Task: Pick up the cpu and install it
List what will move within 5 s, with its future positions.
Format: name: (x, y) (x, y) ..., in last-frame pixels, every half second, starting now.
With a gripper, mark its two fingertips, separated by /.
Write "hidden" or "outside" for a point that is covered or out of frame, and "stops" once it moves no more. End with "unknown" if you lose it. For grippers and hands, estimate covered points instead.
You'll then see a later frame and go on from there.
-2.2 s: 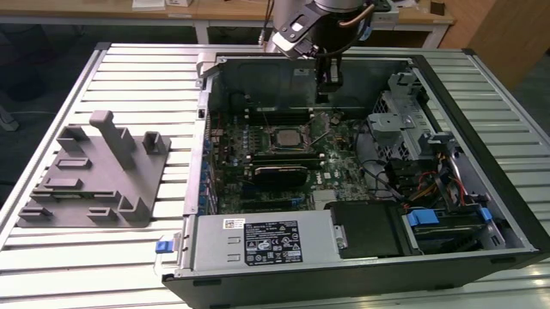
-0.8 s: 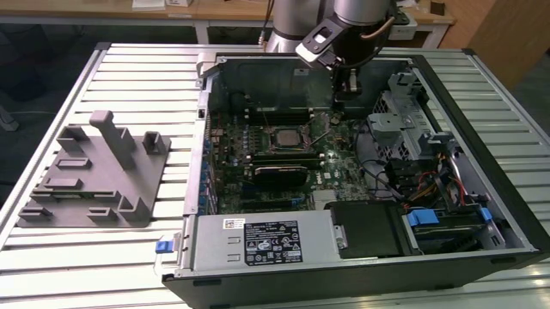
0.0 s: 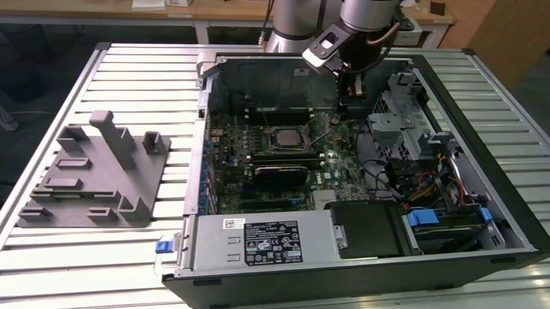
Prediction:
gripper: (340, 112)/(340, 112) (341, 114)/(341, 113) (340, 117)/(340, 117) (338, 120)/(338, 120) (336, 123)/(336, 123) (335, 124)/(335, 124) (335, 125)/(335, 124) (333, 125)/(332, 124) (328, 125)/(328, 124) (322, 125)/(322, 124) (316, 125)/(316, 125)

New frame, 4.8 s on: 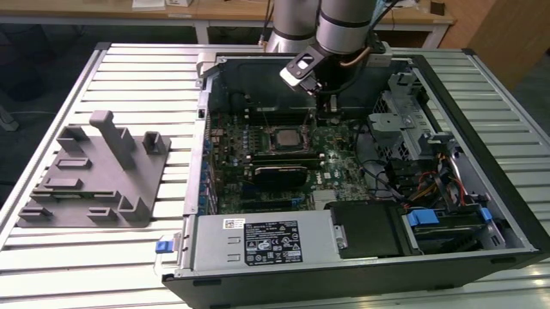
metal CPU socket retention bracket: (308, 128) (305, 127) (294, 134) (289, 138) stops
gripper: (319, 125)/(319, 125) (312, 125)/(312, 125) (306, 125)/(306, 125) (300, 125)/(300, 125) (297, 125)/(297, 125) (295, 126)/(295, 126) stops

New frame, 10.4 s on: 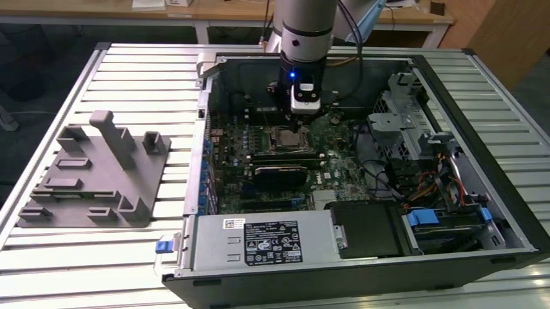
gripper: (294, 129)/(294, 129) (294, 129)/(294, 129) (294, 129)/(294, 129) (294, 129)/(294, 129) (294, 129)/(294, 129) (294, 130)/(294, 130) (294, 131)/(294, 131) (291, 132)/(291, 132) (289, 133)/(289, 133) (286, 134)/(286, 134) (283, 135)/(283, 135)

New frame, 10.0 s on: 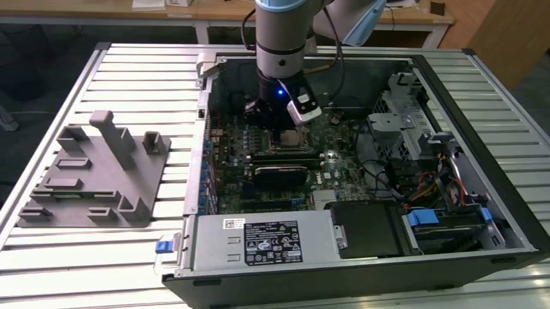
gripper: (276, 140)/(276, 140) (276, 139)/(276, 139) (276, 139)/(276, 139) (276, 136)/(276, 136) (276, 134)/(276, 134) (277, 132)/(276, 132) (277, 132)/(276, 132) (279, 132)/(279, 132) (285, 132)/(285, 132) (289, 131)/(288, 131) (289, 128)/(289, 128)

